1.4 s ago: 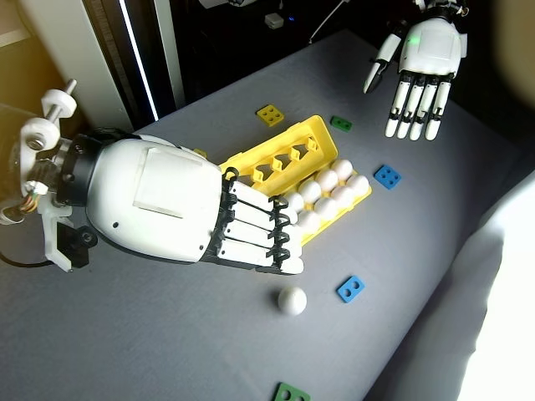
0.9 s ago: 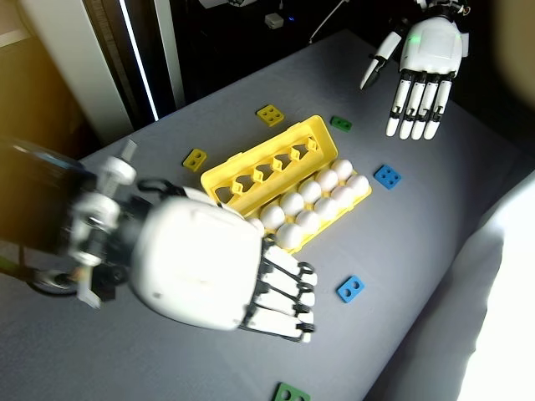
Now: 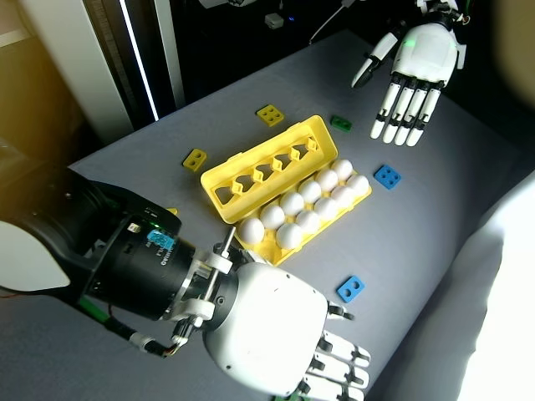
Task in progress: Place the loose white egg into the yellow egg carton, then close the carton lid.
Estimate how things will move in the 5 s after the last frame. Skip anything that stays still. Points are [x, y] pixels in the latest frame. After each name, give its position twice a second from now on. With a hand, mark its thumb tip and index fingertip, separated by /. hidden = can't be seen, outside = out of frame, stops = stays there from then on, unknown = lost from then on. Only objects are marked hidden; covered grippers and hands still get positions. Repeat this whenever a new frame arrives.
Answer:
left robot hand: [283, 282]/[344, 312] [283, 286]/[345, 309] [284, 289]/[346, 305] [284, 291]/[344, 303] [283, 292]/[339, 302] [282, 292]/[335, 300] [281, 294]/[331, 302] [280, 292]/[329, 298] [280, 292]/[326, 298] [280, 292]/[320, 299] [280, 292]/[314, 300]
right robot hand: [353, 87]/[374, 137] [356, 83]/[376, 134] [359, 79]/[379, 130] [353, 72]/[369, 124] [341, 64]/[351, 117] [328, 57]/[332, 110] [326, 59]/[329, 111] stops

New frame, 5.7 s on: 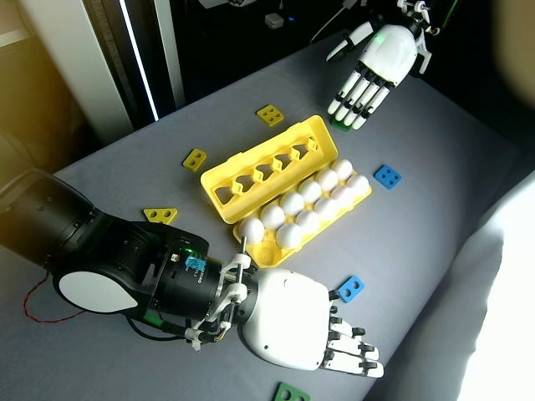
left robot hand: [286, 295]/[319, 303] [293, 261]/[326, 264] [282, 258]/[316, 262] [272, 254]/[305, 259] [265, 251]/[298, 256] [260, 246]/[293, 252] [259, 245]/[293, 251] [258, 241]/[302, 247] [257, 239]/[311, 246] [240, 230]/[308, 248] [212, 216]/[299, 251]
right robot hand: [327, 61]/[330, 113] [327, 61]/[330, 113] [326, 61]/[330, 113] [326, 62]/[329, 113] [326, 62]/[329, 114] [326, 63]/[329, 114] [326, 63]/[329, 114] [326, 62]/[329, 114] [325, 61]/[328, 114] [322, 64]/[326, 116] [317, 69]/[323, 119]

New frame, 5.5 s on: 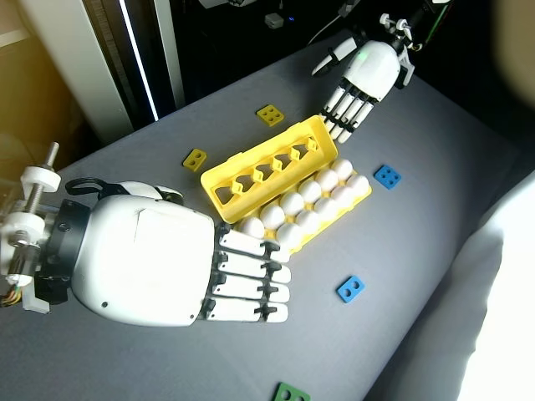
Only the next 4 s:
yellow egg carton lid: [269, 169] [269, 169] [269, 169] [269, 169] [270, 168] [306, 206] stops
left robot hand: [184, 202]/[289, 255] [182, 199]/[283, 249] [177, 199]/[279, 248] [176, 198]/[280, 248] [178, 195]/[279, 245] [179, 192]/[275, 241] [181, 191]/[275, 240] [186, 185]/[272, 231] [182, 183]/[267, 229]
right robot hand: [313, 74]/[319, 122] [303, 74]/[310, 120] [296, 75]/[301, 122] [291, 77]/[298, 122] [292, 77]/[300, 122] [301, 80]/[309, 136] [313, 76]/[324, 131] [354, 56]/[370, 109] [347, 52]/[360, 105]

